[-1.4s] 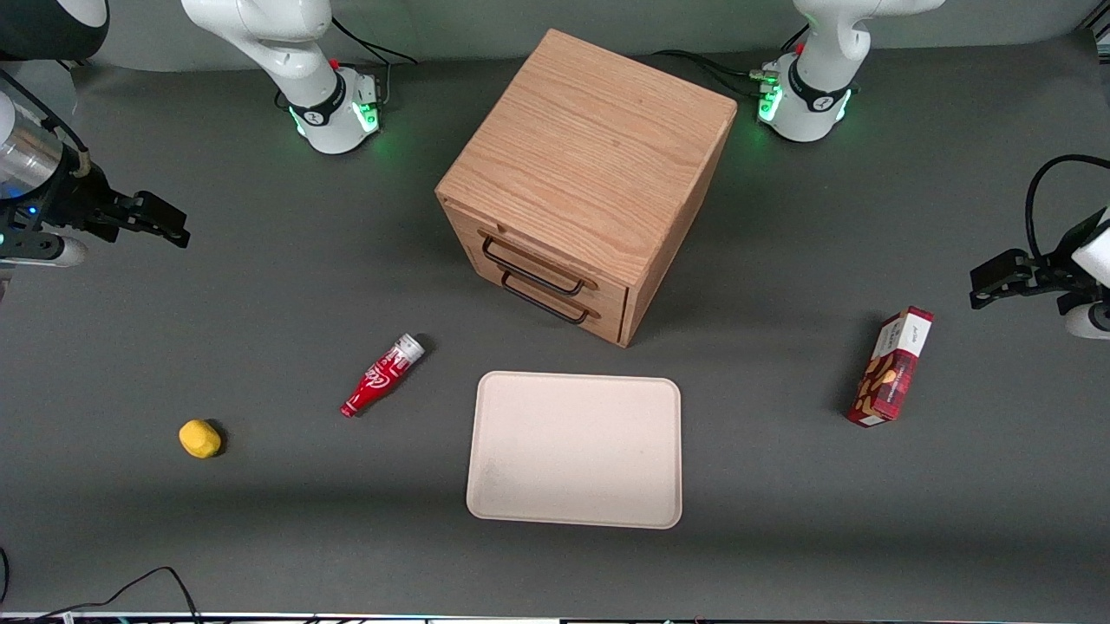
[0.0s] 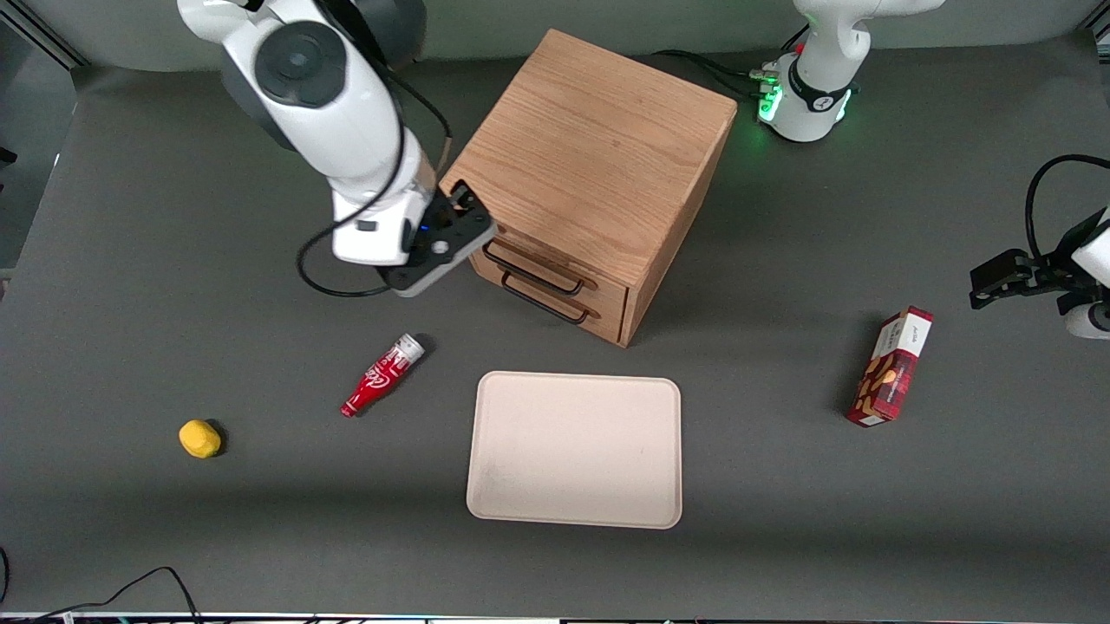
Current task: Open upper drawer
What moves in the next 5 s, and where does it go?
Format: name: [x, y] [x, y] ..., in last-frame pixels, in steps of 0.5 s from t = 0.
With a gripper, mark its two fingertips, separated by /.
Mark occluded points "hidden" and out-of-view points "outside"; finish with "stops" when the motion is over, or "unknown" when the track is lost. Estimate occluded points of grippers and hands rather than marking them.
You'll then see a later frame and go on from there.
wooden upper drawer: [574, 187] [574, 187] [574, 187] [570, 195] [560, 212] [539, 250] [511, 299] [499, 323] stops
left gripper: [489, 222]/[463, 185] [513, 239]/[488, 210] [537, 256]/[512, 234] [542, 274]/[518, 257] [523, 293]/[500, 277] [490, 324]/[467, 309] [448, 361]/[424, 347] [426, 380]/[401, 365] [395, 389]/[365, 367] [313, 368]/[285, 337] [187, 283]/[177, 255]

